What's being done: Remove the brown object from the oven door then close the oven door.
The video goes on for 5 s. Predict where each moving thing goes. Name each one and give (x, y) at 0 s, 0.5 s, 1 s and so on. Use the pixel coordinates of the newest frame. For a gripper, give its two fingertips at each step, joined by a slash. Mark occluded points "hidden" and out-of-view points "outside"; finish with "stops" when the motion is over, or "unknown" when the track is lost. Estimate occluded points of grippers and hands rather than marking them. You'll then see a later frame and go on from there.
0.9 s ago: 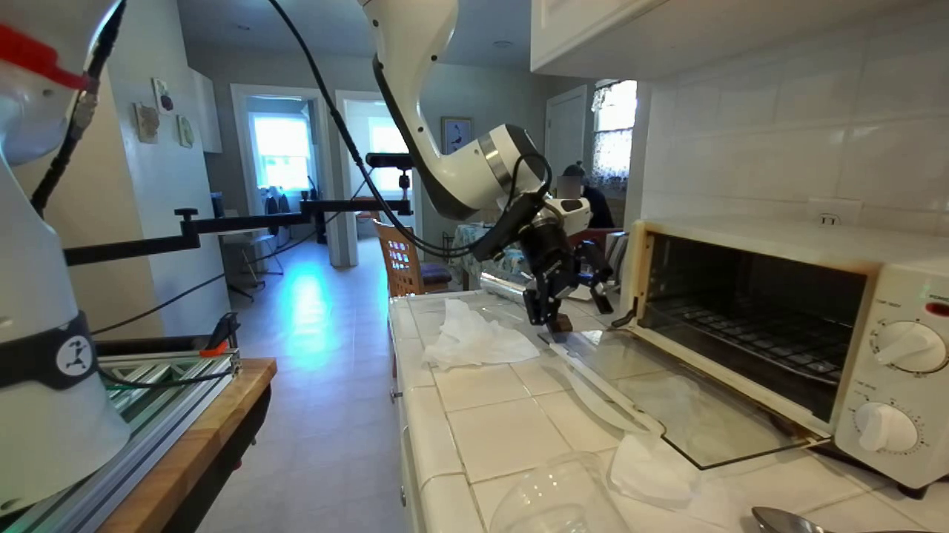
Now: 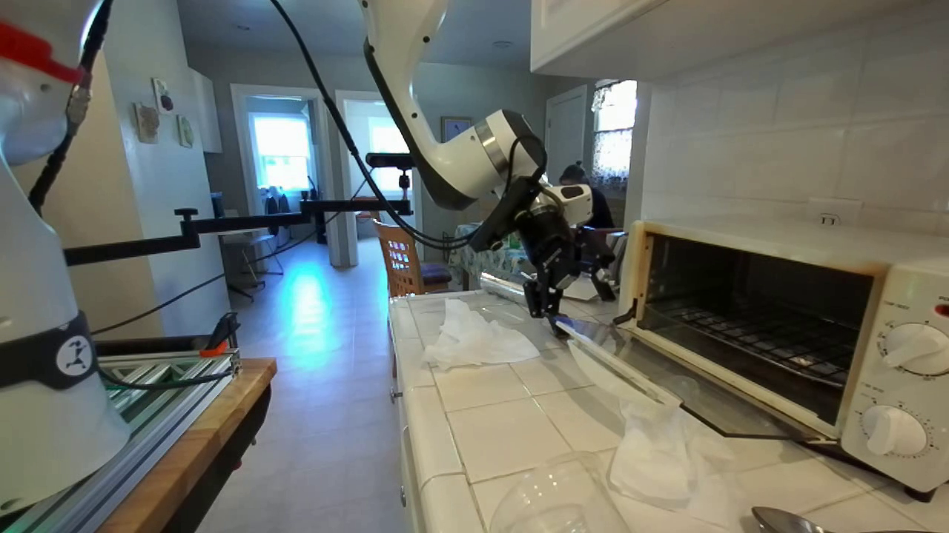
glass oven door with white handle: (669, 378) (672, 370) (675, 363) (682, 356) (694, 350) (709, 346) (730, 344) (754, 342) (770, 340) stops
white toaster oven: (805, 338) (805, 338) (805, 338) (806, 338) (810, 340) (814, 342) (819, 343) (824, 344) stops
gripper: (610, 299)/(567, 333) (612, 296)/(568, 332) (614, 282)/(570, 321) (617, 270)/(573, 312) (627, 256)/(583, 302) (640, 245)/(594, 295) (654, 238)/(607, 291) (676, 221)/(627, 280) (722, 187)/(668, 255) (761, 164)/(701, 240) (662, 178)/(619, 229)

